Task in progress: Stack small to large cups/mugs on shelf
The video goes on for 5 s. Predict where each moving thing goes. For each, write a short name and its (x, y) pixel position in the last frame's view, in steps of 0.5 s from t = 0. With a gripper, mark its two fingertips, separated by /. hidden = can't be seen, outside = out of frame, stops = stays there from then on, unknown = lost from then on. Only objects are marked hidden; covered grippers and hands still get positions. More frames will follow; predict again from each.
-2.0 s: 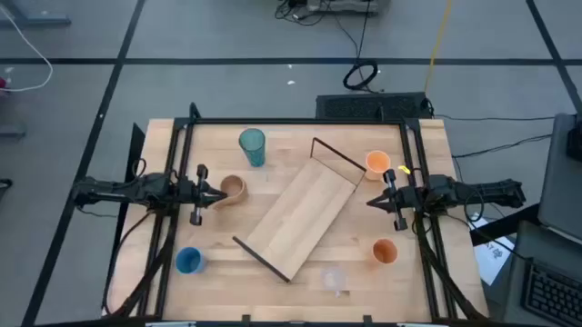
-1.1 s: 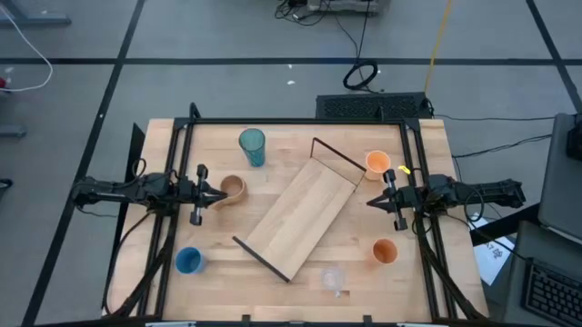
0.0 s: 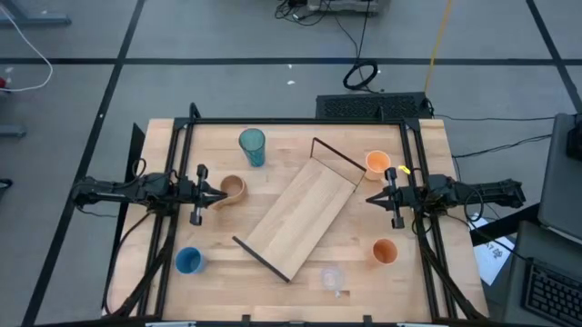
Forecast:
robot's left gripper: (228, 196)/(228, 198) (228, 196)/(227, 198) (228, 196)/(228, 198) (228, 195)/(227, 197) (226, 195)/(226, 195) (215, 185)/(215, 186) (201, 171)/(201, 171) (190, 160)/(190, 160) stops
robot's right gripper: (366, 201)/(366, 201) (366, 201)/(366, 201) (366, 201)/(366, 201) (366, 201)/(366, 201) (366, 201)/(366, 201) (366, 201)/(366, 201) (366, 201)/(366, 201) (366, 201)/(366, 201) (366, 201)/(366, 201) (369, 190)/(369, 190) (364, 177)/(364, 177)

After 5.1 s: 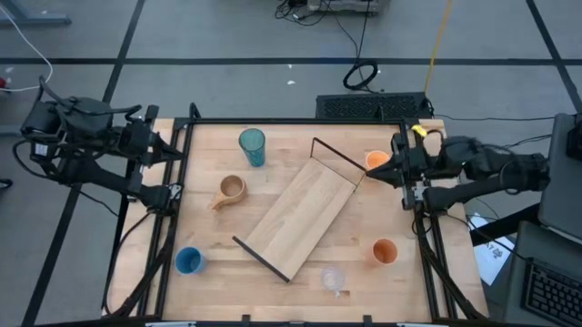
robot's left gripper: (189, 158)/(189, 158) (193, 163)/(193, 163) (202, 167)/(201, 170) (213, 174)/(211, 186) (229, 173)/(227, 184) (244, 145)/(242, 156) (243, 124)/(243, 134) (247, 133)/(245, 142) (249, 139)/(247, 148) (250, 145)/(248, 154) (251, 145)/(250, 154)
robot's right gripper: (366, 173)/(366, 173) (361, 164)/(361, 164) (357, 153)/(357, 153) (339, 168)/(339, 168) (333, 172)/(333, 172) stops

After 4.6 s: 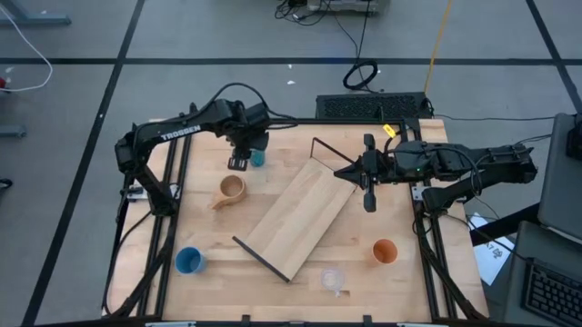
teal translucent tumbler: (253, 147) (253, 147) (253, 147) (254, 148) (252, 146) (251, 145) (250, 145) (251, 149) (252, 155) (253, 161) (255, 160)
robot's left gripper: (249, 146)/(247, 154) (251, 145)/(250, 154) (253, 146)/(251, 154) (251, 150)/(250, 154) (248, 154)/(248, 155) (243, 152)/(243, 153) (233, 155)/(232, 156) (231, 163)/(230, 163) (230, 168)/(230, 168) (230, 172)/(230, 173) (233, 173)/(233, 173)
robot's right gripper: (334, 174)/(334, 174) (334, 174)/(334, 174) (334, 174)/(334, 174) (334, 174)/(334, 174) (334, 174)/(334, 174) (328, 178)/(328, 178) stops

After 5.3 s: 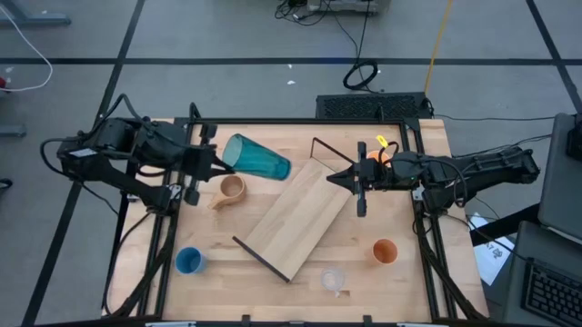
teal translucent tumbler: (256, 157) (268, 153) (285, 162) (301, 161) (308, 159) (311, 159) (311, 162) stops
robot's left gripper: (237, 170)/(237, 170) (251, 167)/(251, 167) (269, 173)/(269, 174) (286, 170)/(286, 170) (295, 168)/(295, 168) (298, 166)/(298, 166) (299, 168)/(298, 169) (302, 166)/(300, 169) (307, 163)/(303, 169) (307, 156)/(300, 168) (291, 150)/(285, 165)
robot's right gripper: (326, 178)/(326, 178) (335, 174)/(335, 174) (354, 170)/(354, 170) stops

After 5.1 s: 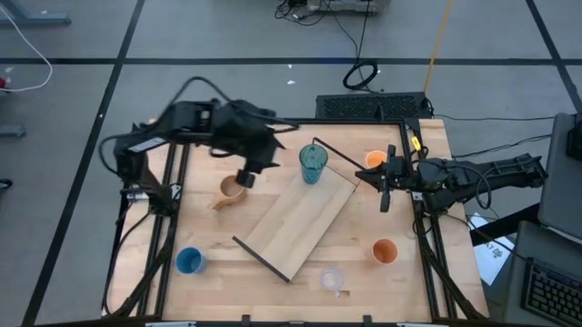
robot's left gripper: (283, 150)/(278, 165) (252, 157)/(248, 174) (230, 168)/(224, 185) (235, 186)/(233, 194) (242, 192)/(241, 200) (221, 209)/(218, 218) (220, 205)/(215, 223) (224, 191)/(223, 210) (234, 198)/(234, 215) (236, 192)/(239, 208) (237, 193)/(239, 209)
robot's right gripper: (355, 173)/(355, 173) (352, 172)/(352, 172) (345, 177)/(345, 177) (339, 188)/(339, 188) (342, 183)/(342, 183) (338, 193)/(338, 193) (338, 196)/(338, 196) (335, 206)/(335, 206) (340, 217)/(340, 217) (352, 234)/(352, 234) (357, 249)/(358, 247)

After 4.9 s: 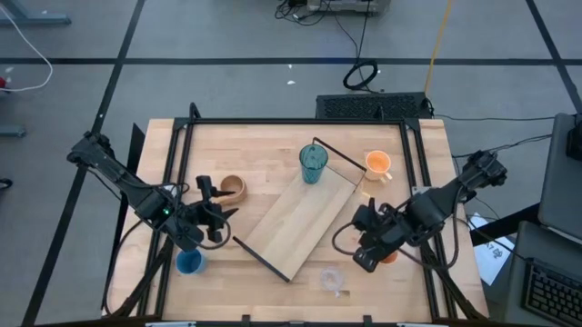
tall salmon-orange cup: (382, 253) hidden hidden hidden hidden hidden hidden hidden (320, 223) (302, 218) (308, 208)
robot's right gripper: (359, 244)/(360, 244) (362, 263)/(366, 257) (368, 261)/(374, 256) (372, 261)/(379, 256) (373, 258)/(380, 253) (374, 257)/(377, 255) (370, 257)/(370, 257) (355, 239)/(355, 239) (335, 237)/(335, 237) (310, 234)/(310, 234) (324, 219)/(324, 219)

